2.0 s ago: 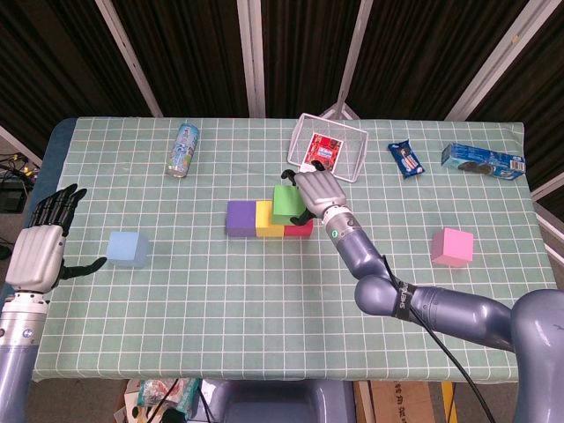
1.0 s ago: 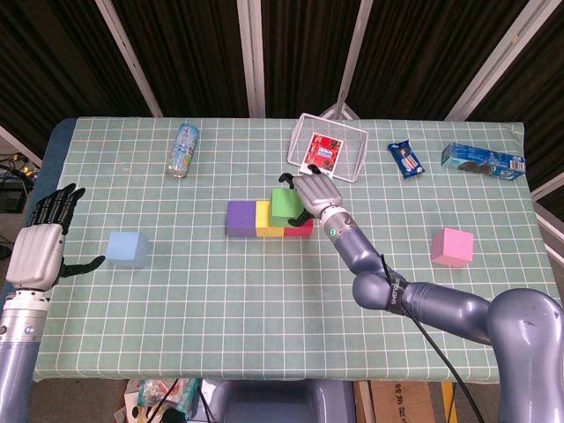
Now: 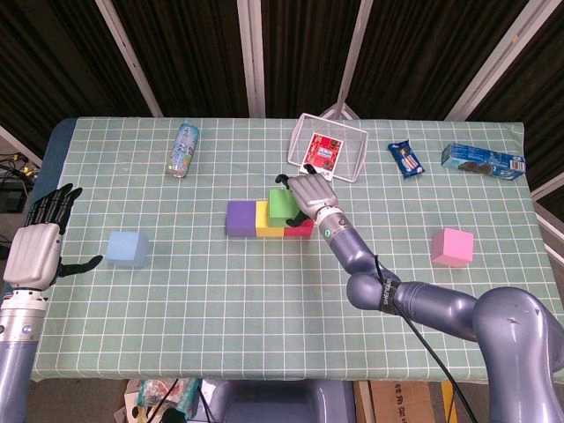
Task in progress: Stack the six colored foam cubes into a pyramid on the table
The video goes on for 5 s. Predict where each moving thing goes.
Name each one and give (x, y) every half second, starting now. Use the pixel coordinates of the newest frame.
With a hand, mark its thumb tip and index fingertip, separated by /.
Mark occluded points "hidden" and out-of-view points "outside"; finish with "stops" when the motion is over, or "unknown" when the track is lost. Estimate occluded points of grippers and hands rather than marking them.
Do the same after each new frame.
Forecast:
left robot hand: (101, 257)/(81, 189) (100, 257)/(80, 189) (99, 257)/(80, 189) (99, 257)/(78, 189) (100, 258)/(80, 190) (104, 261)/(86, 193) (103, 264)/(88, 199) (86, 271)/(88, 210) (100, 269)/(108, 212) (116, 269)/(126, 213) (120, 266)/(130, 213)
right robot hand: (286, 221)/(277, 181) (287, 220)/(278, 180) (288, 222)/(277, 175) (290, 223)/(279, 172) (329, 225)/(322, 169) (401, 247)/(407, 189) (464, 265)/(482, 209) (459, 264)/(478, 208) (455, 267)/(473, 211) stops

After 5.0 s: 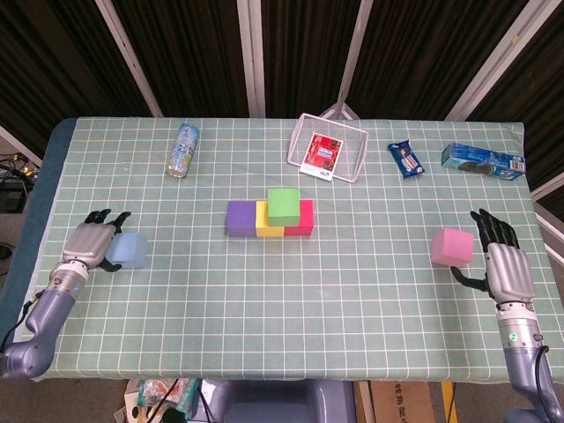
light blue foam cube: (126, 250) (129, 245) (152, 207) (204, 197) (230, 205) (231, 204) (245, 206) (250, 208) stops
left robot hand: (120, 266)/(130, 213) (123, 259)/(130, 209) (144, 225)/(152, 167) (198, 212)/(211, 156) (227, 218)/(241, 165) (229, 216)/(241, 164) (244, 218)/(256, 167) (249, 220)/(260, 169) stops

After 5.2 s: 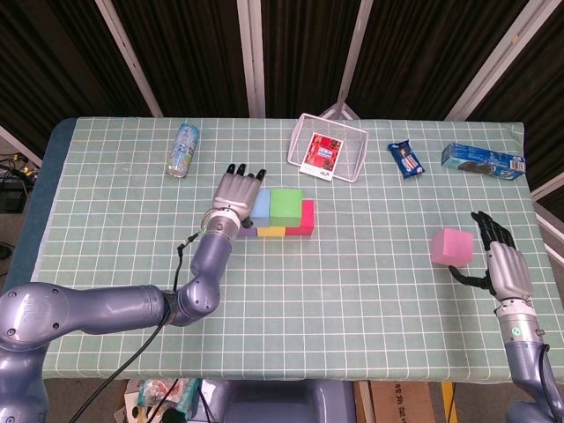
left robot hand: (251, 223)/(264, 171) (241, 226)/(254, 169) (219, 232)/(230, 171) (201, 243)/(209, 183) (197, 254)/(205, 196) (192, 261)/(201, 206) (203, 265)/(212, 211) (210, 266)/(220, 213) (211, 265)/(221, 212) stops

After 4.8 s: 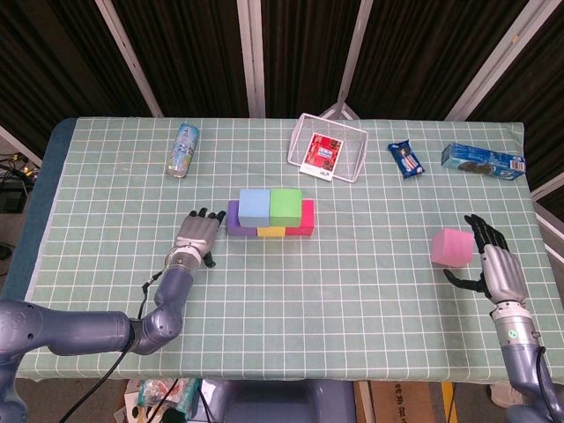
pink foam cube: (452, 248) (452, 248) (452, 248) (452, 248) (452, 248) (452, 248) (452, 248) (451, 248) (446, 246) (428, 225) (387, 198)
left robot hand: (214, 264)/(225, 212) (214, 264)/(225, 212) (207, 263)/(216, 209) (180, 255)/(185, 196) (149, 251)/(137, 184) (139, 250)/(124, 180) stops
right robot hand: (444, 270)/(465, 216) (444, 271)/(465, 217) (443, 272)/(462, 219) (444, 273)/(462, 219) (447, 273)/(464, 218) (453, 273)/(467, 223) (456, 268)/(468, 220) (455, 264)/(464, 217) (448, 260)/(456, 214) (433, 242)/(434, 190) (394, 216)/(386, 159)

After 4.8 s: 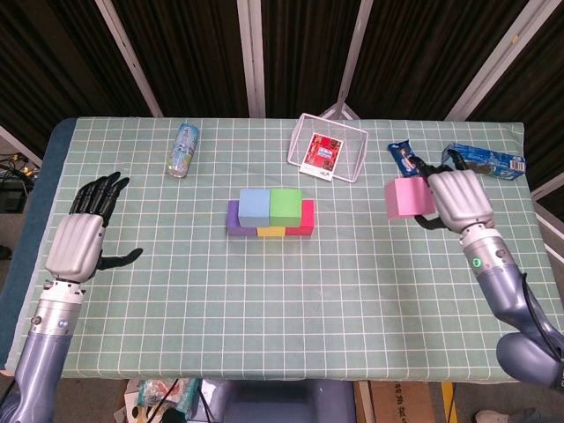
pink foam cube: (410, 197) (352, 198) (303, 197) (280, 194) (279, 193) (278, 195) (275, 197) (273, 195) stops
left robot hand: (142, 250)/(129, 180) (135, 249)/(119, 176) (125, 248)/(107, 174) stops
right robot hand: (417, 217)/(412, 159) (360, 216)/(348, 160) (308, 214)/(309, 160) (287, 211)/(285, 155) (285, 208)/(282, 154) (283, 209)/(280, 157) (279, 212)/(276, 159) (277, 210)/(274, 157) stops

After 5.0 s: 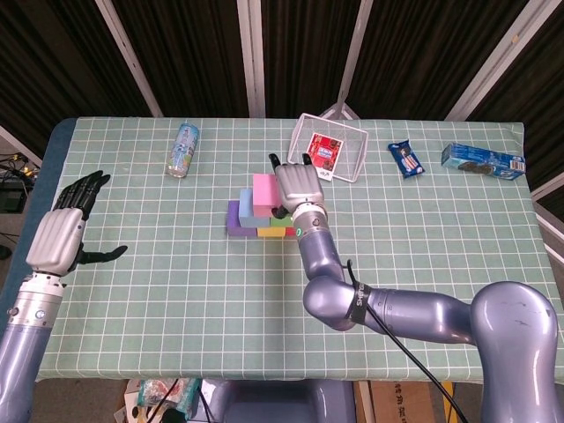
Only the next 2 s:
left robot hand: (126, 247)/(109, 176) (125, 247)/(108, 175) (124, 246)/(107, 175) (118, 252)/(101, 182) (86, 282)/(65, 216)
right robot hand: (273, 210)/(271, 156) (274, 210)/(270, 157) (283, 221)/(276, 165) (361, 234)/(363, 174) (449, 277)/(465, 218)

